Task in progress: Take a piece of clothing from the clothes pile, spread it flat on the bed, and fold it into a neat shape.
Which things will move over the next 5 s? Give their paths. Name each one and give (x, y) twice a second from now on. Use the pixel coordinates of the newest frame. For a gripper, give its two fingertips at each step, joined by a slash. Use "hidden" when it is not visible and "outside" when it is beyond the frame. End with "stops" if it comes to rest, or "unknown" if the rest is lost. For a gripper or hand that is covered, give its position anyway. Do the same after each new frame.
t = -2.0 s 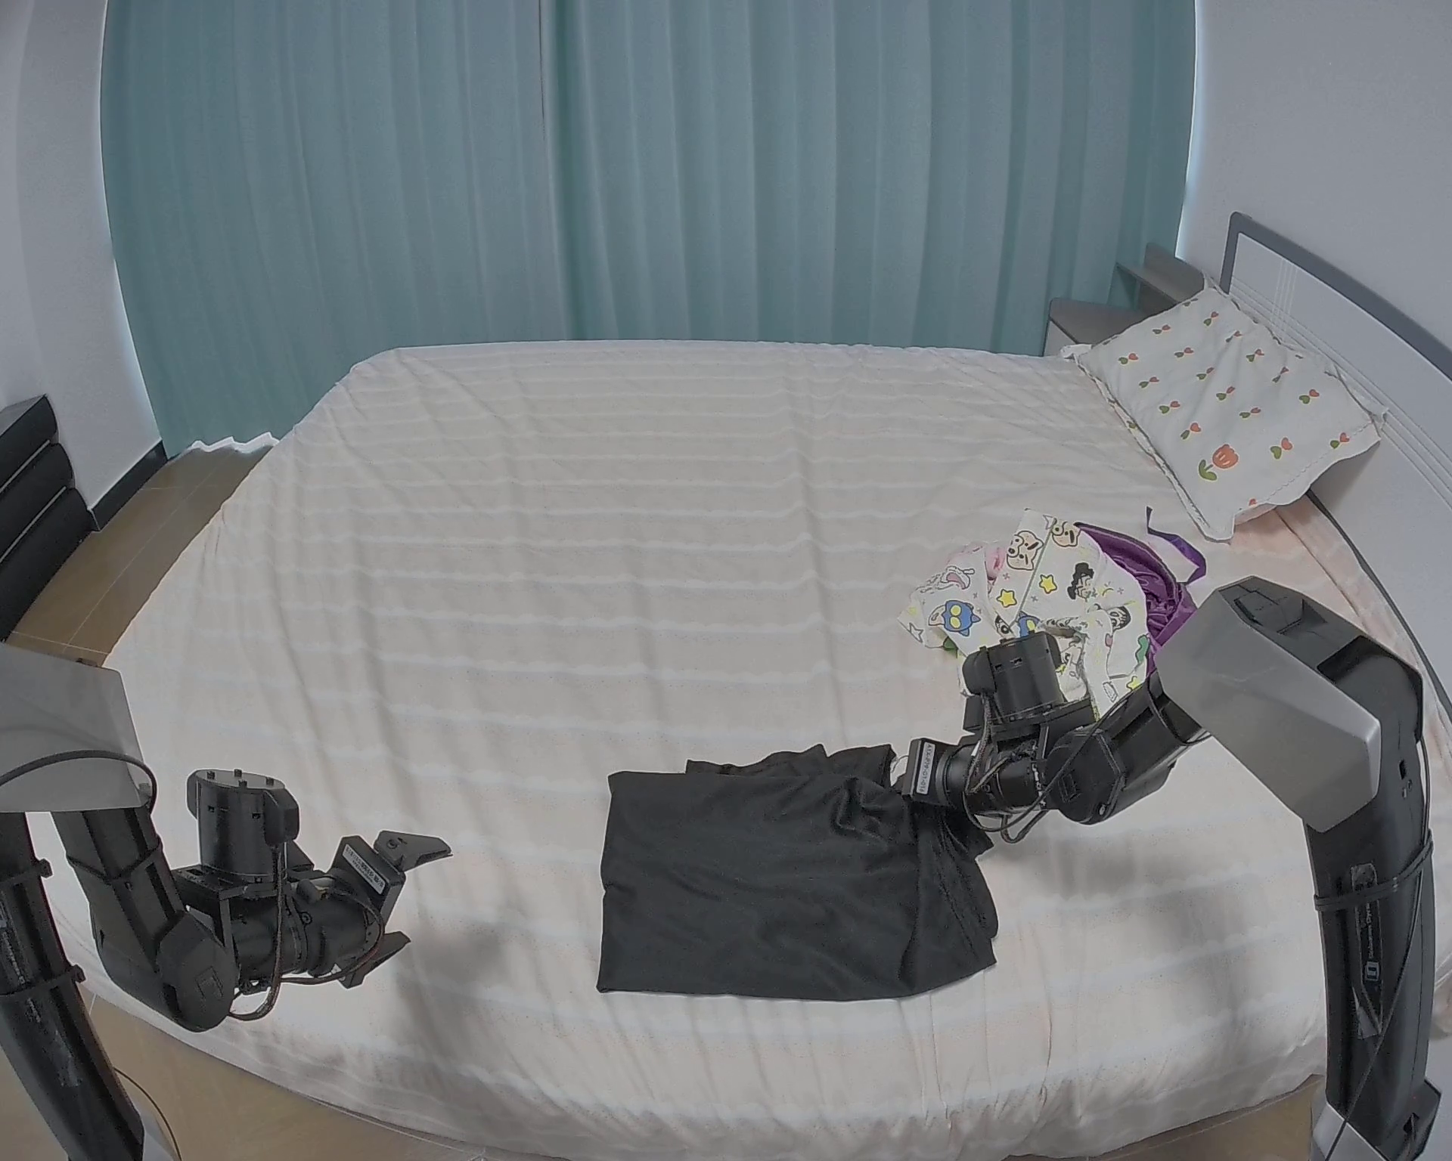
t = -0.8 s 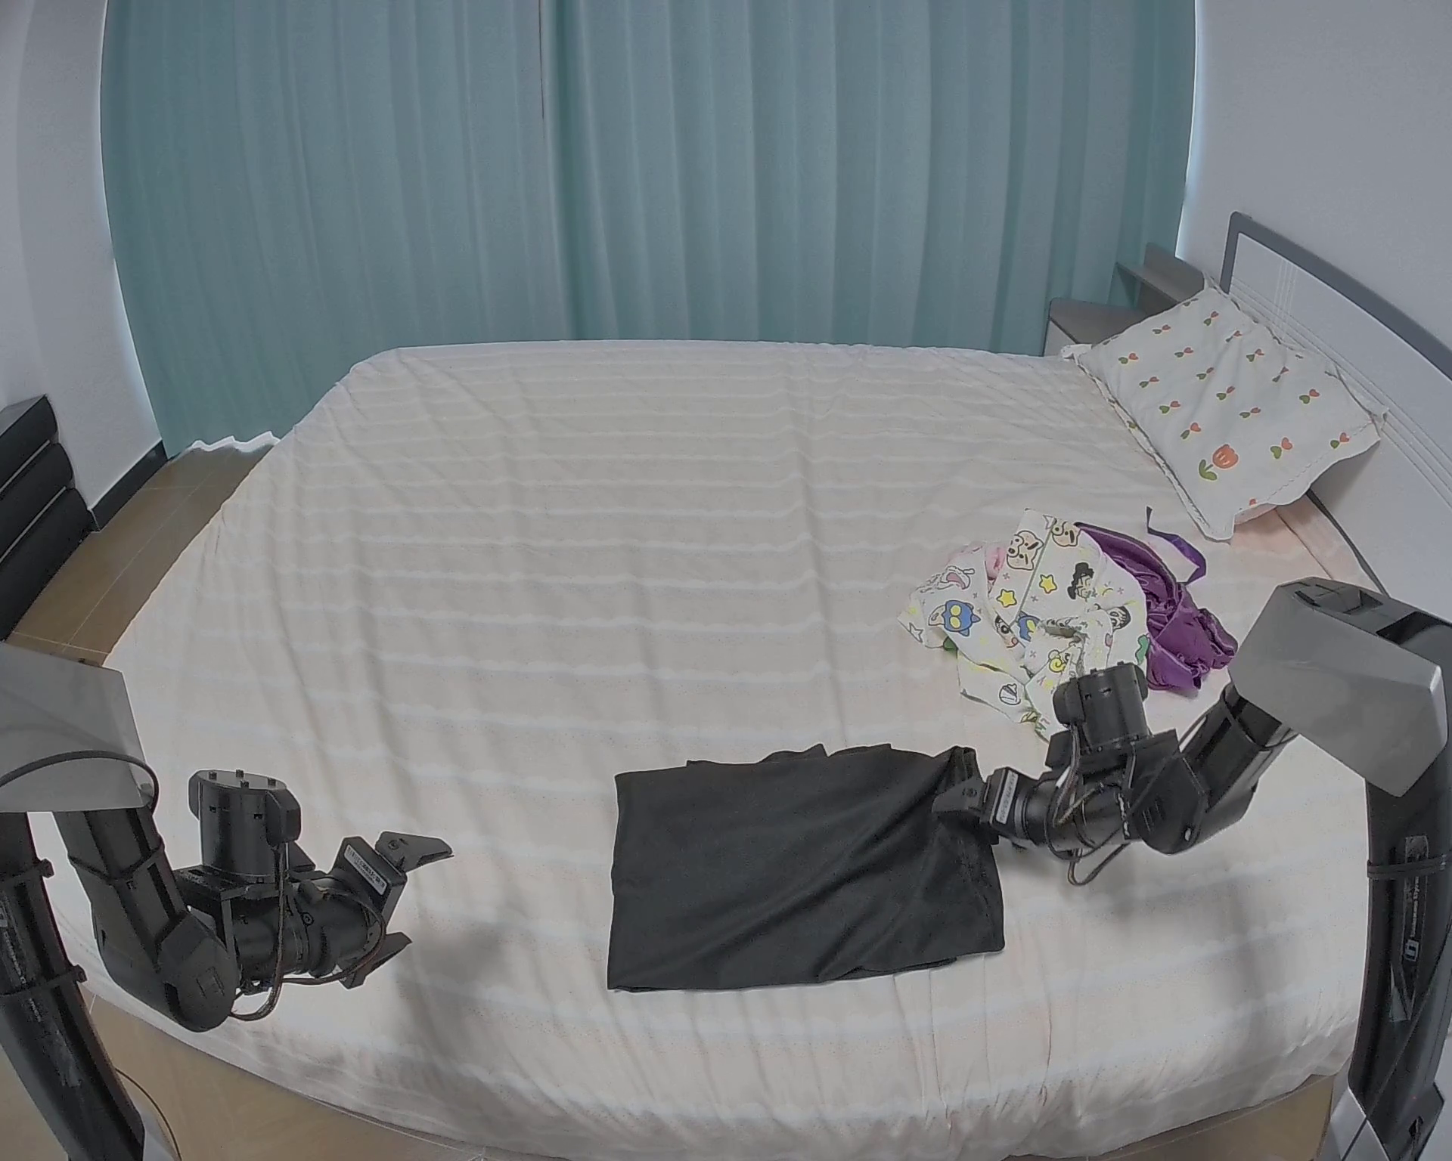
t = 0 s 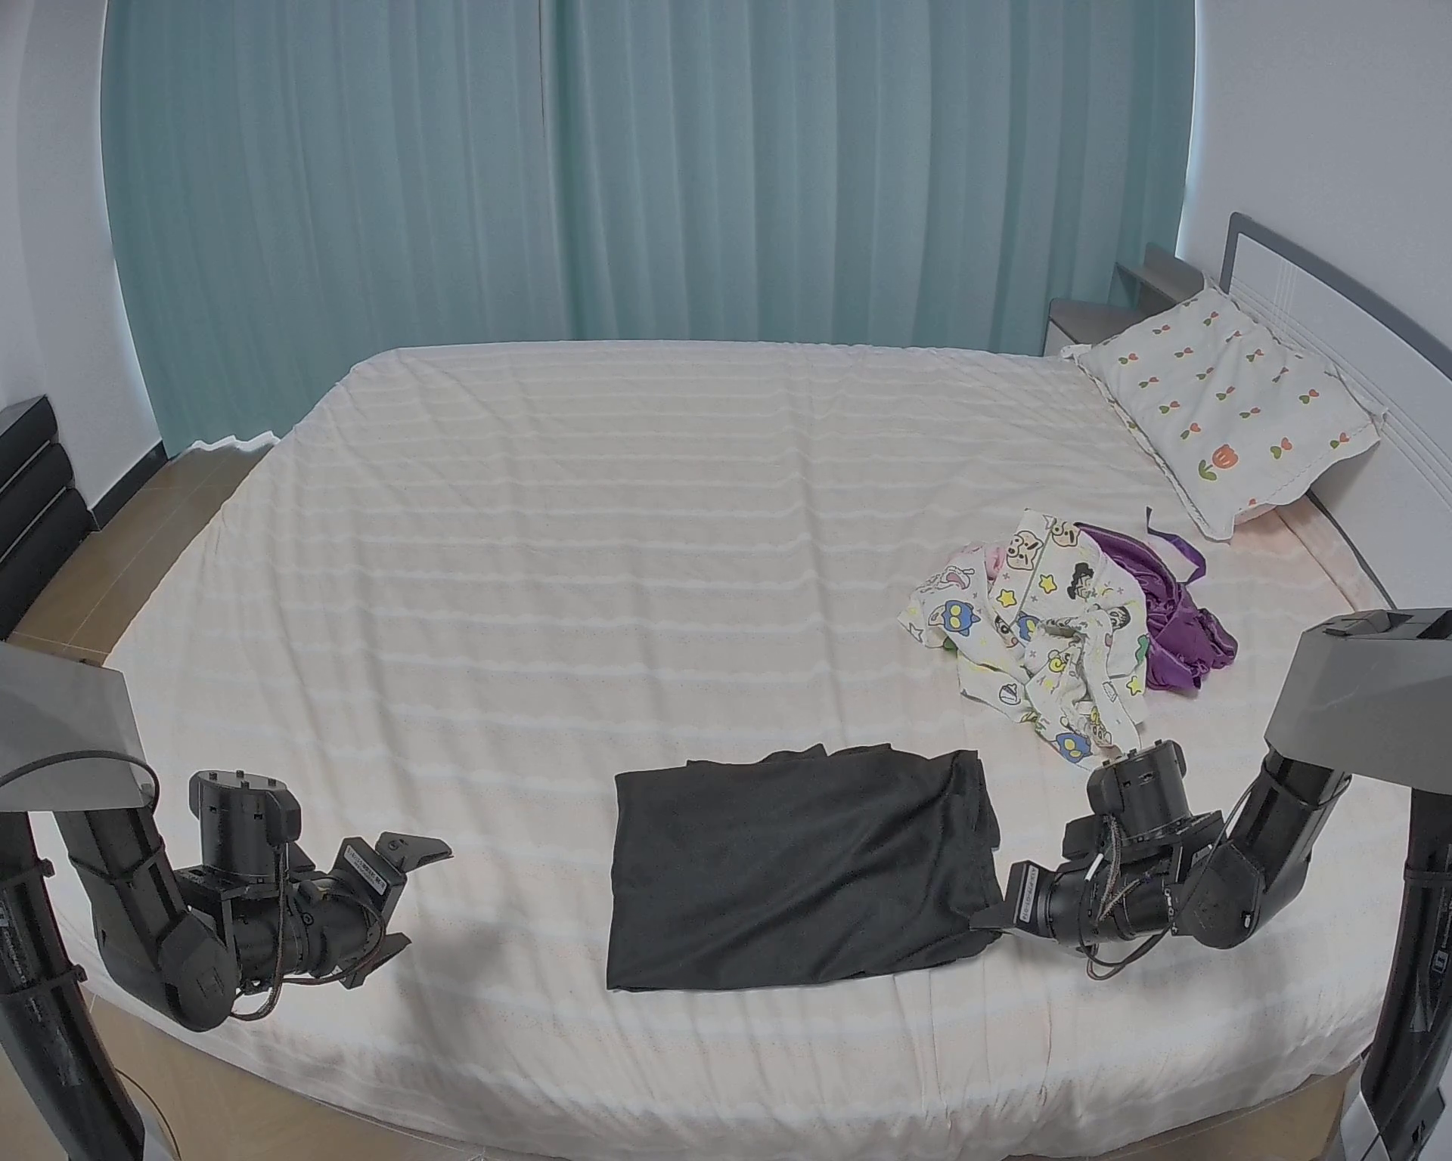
black folded garment: (805, 868) (812, 873) (812, 875) (795, 875) (778, 875) (772, 879) (766, 882) (762, 884) (753, 884) (719, 885) (685, 886)
robot's left gripper: (406, 937)/(446, 850) (406, 939)/(446, 853) (406, 941)/(446, 855) (406, 938)/(446, 852) (407, 936)/(448, 850) (438, 937)/(492, 858) (507, 889)/(594, 855) (559, 874)/(649, 848) (597, 874)/(604, 872) (539, 856)/(545, 853) (501, 849)/(507, 846)
robot's right gripper: (974, 918)/(979, 920) (992, 937)/(997, 939) (984, 951)/(1014, 959) (968, 877)/(1029, 936) (974, 886)/(1034, 944) (973, 888)/(1033, 946) (970, 879)/(1028, 935) (970, 891)/(1028, 945) stops

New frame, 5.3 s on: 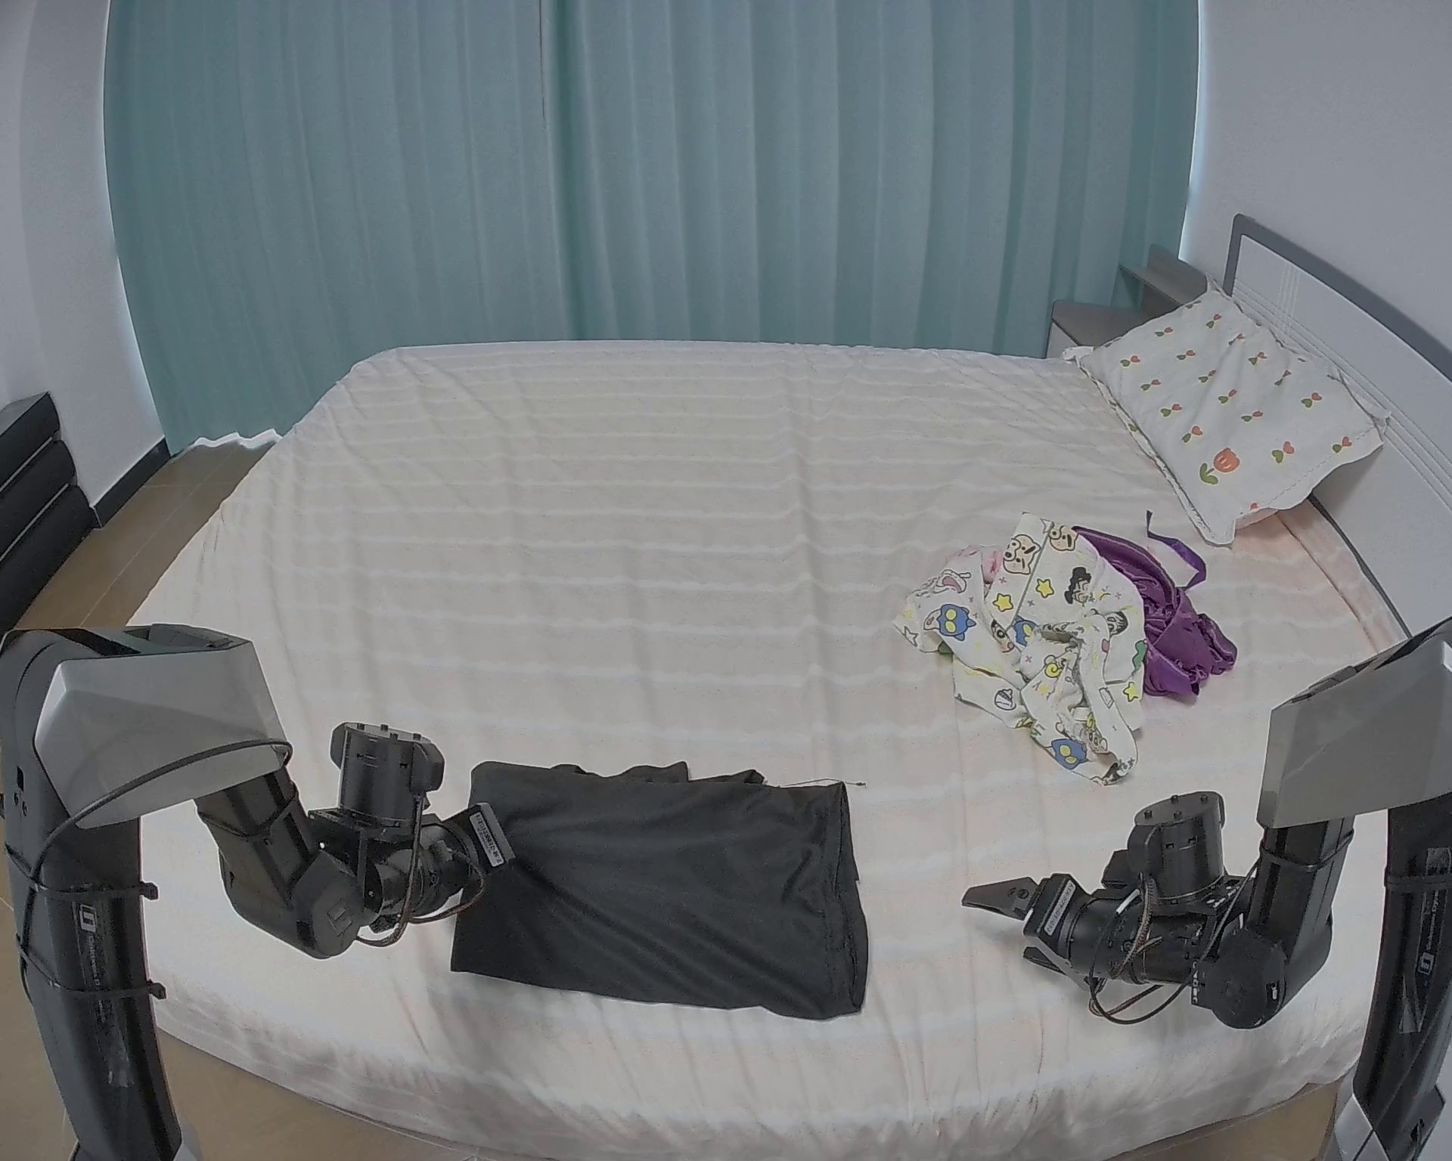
black folded garment: (665, 887) (645, 885) (631, 885) (626, 890) (626, 898) (634, 899) (671, 906) (702, 911) stops
robot's left gripper: (484, 844)/(490, 841) (465, 835)/(471, 832) (452, 834)/(458, 831) (450, 838)/(460, 833) (396, 878)/(458, 816) (367, 869)/(421, 801) (355, 869)/(407, 800) (356, 874)/(408, 805) stops
robot's right gripper: (969, 894)/(1027, 948) (968, 896)/(1027, 950) (968, 896)/(1027, 950) (969, 897)/(1028, 950) (954, 870)/(1013, 924) (901, 826)/(969, 879) (831, 800)/(907, 841) (847, 805)/(888, 826) (888, 797)/(892, 799) (900, 786)/(904, 788) (877, 787)/(950, 830)

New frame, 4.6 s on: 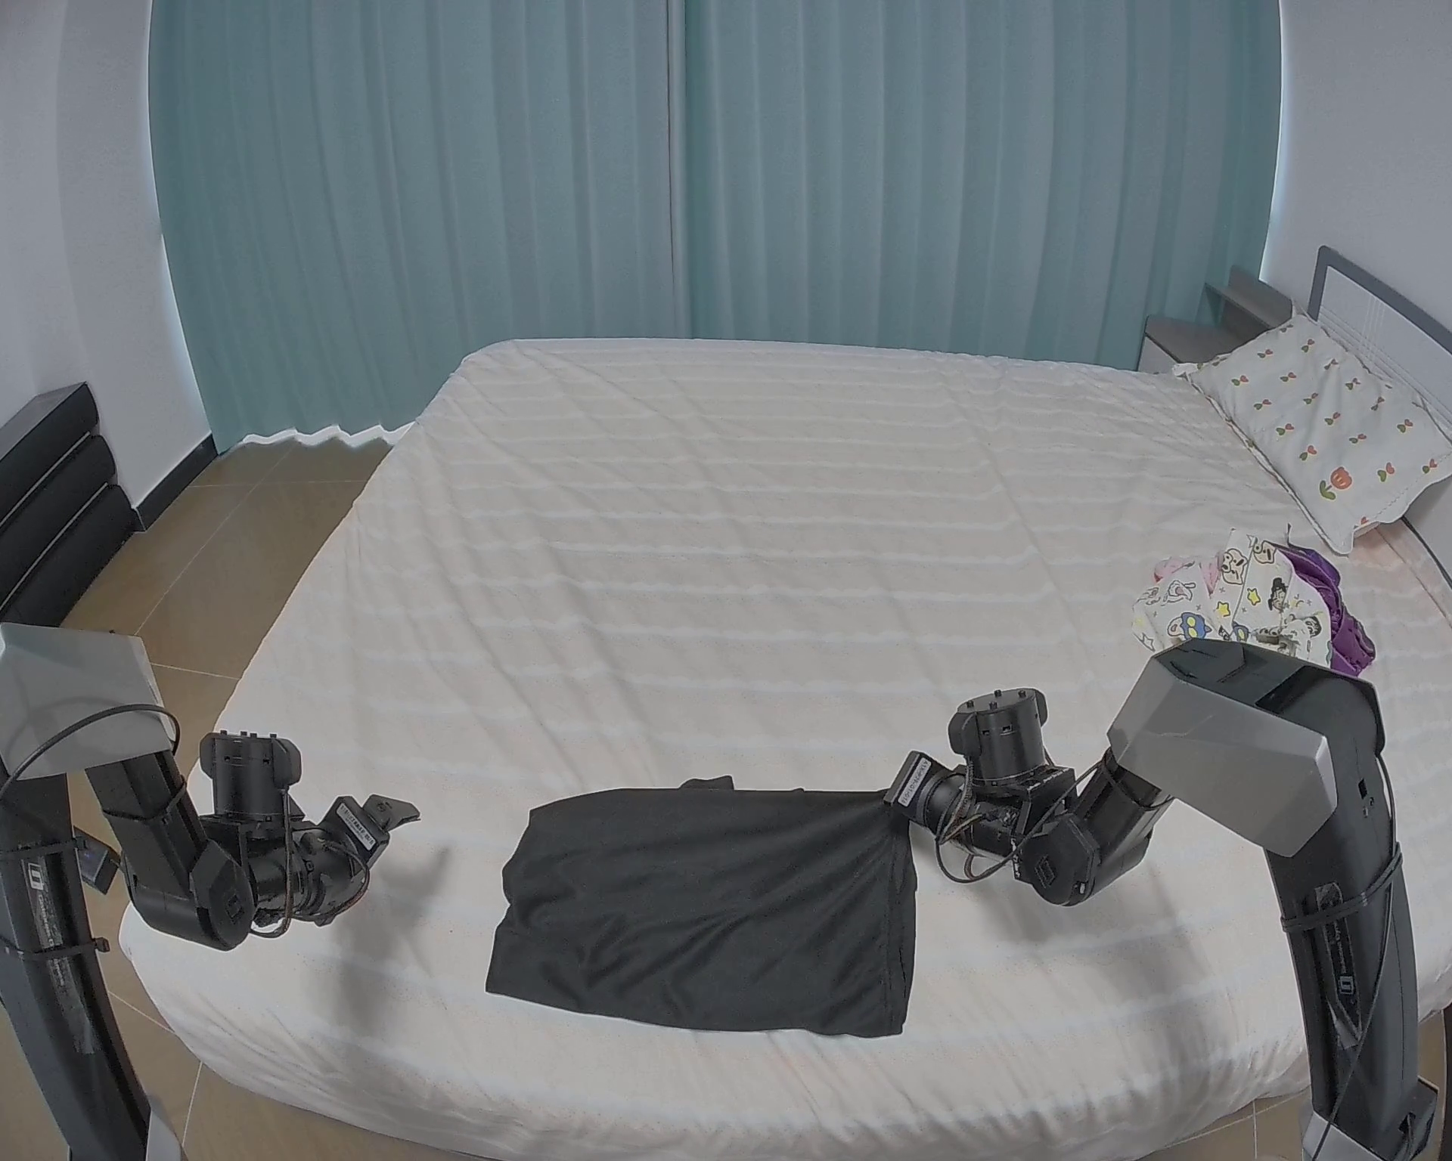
black folded garment: (710, 909) (707, 908) (703, 892) (705, 877) stops
robot's left gripper: (361, 883)/(413, 814) (361, 883)/(413, 814) (363, 887)/(416, 818) (364, 887)/(417, 819) (364, 887)/(417, 819) (361, 881)/(414, 813) (292, 776)/(347, 704) (222, 808)/(268, 743) (183, 974)/(235, 997) (80, 967)/(169, 1021) (61, 964)/(158, 1011)
robot's right gripper: (900, 785)/(904, 788) (876, 802)/(952, 842) (836, 904)/(923, 920) (869, 944)/(894, 947) (896, 961)/(901, 962) (881, 935)/(973, 941) (1042, 789)/(1130, 812) (1276, 789)/(1346, 799) (1356, 906)/(1415, 901) (1386, 947)/outside (1379, 963)/outside

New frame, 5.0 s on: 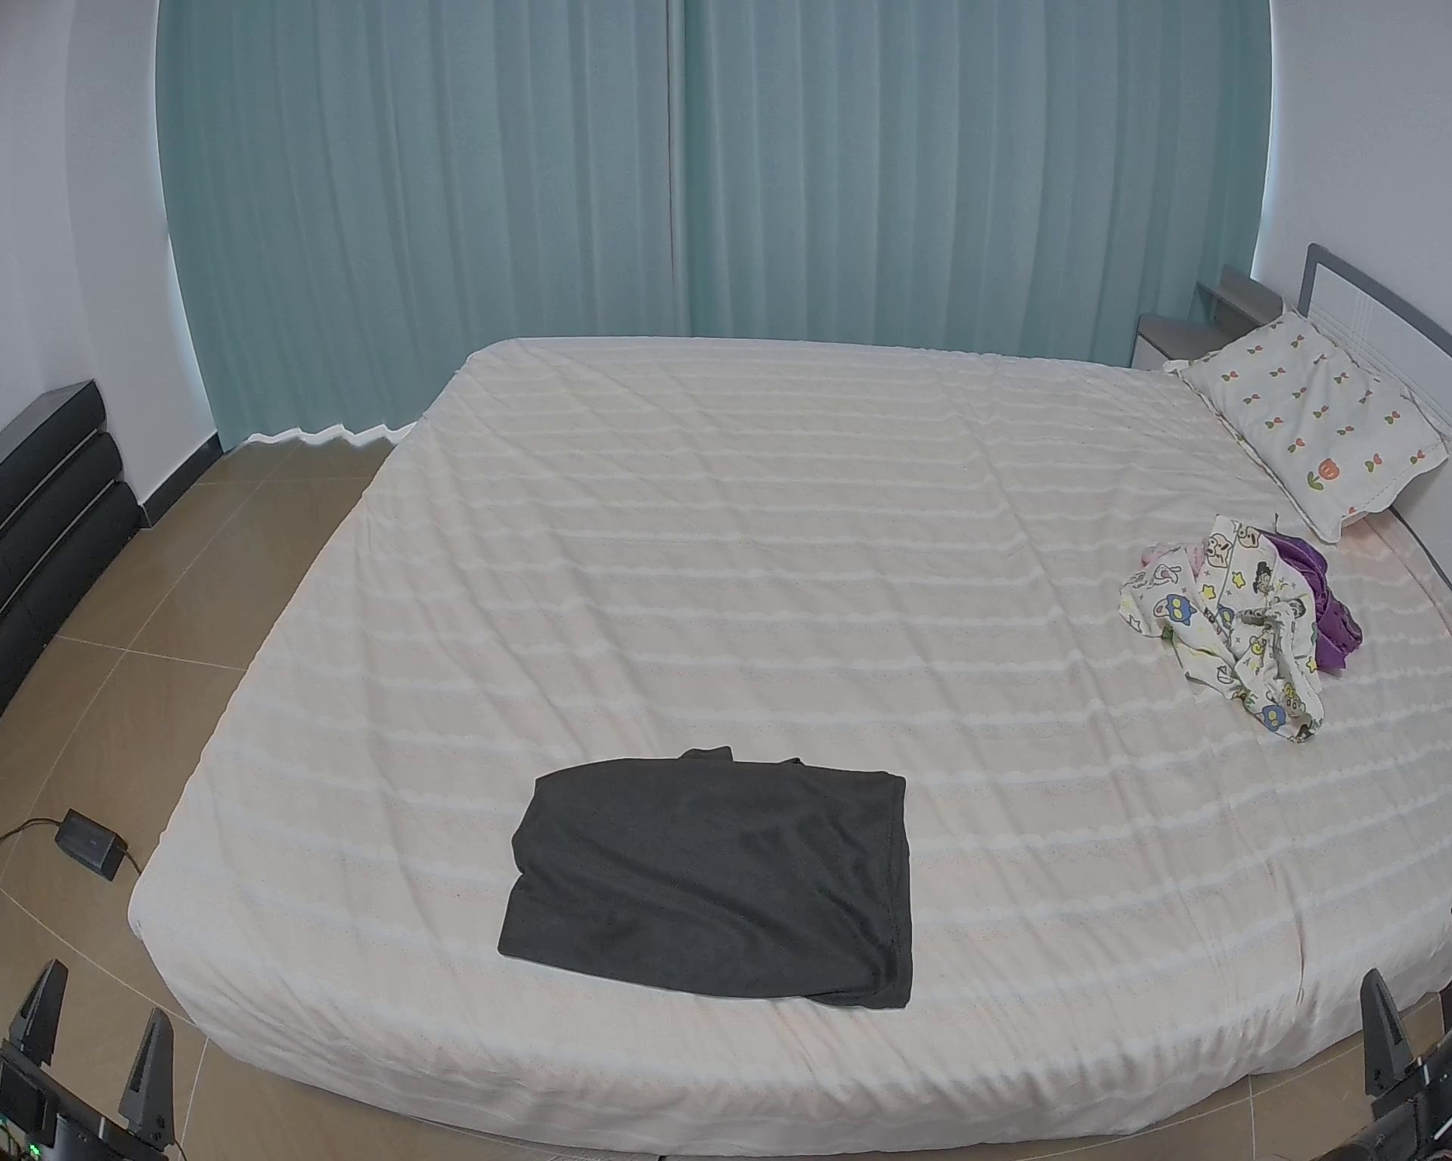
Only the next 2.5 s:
robot's right gripper: (1376, 966)/outside (1365, 984)/(1433, 919) (1369, 974)/(1450, 907) (1355, 995)/(1428, 922) (1344, 1004)/(1421, 932) (1345, 1006)/(1413, 936)

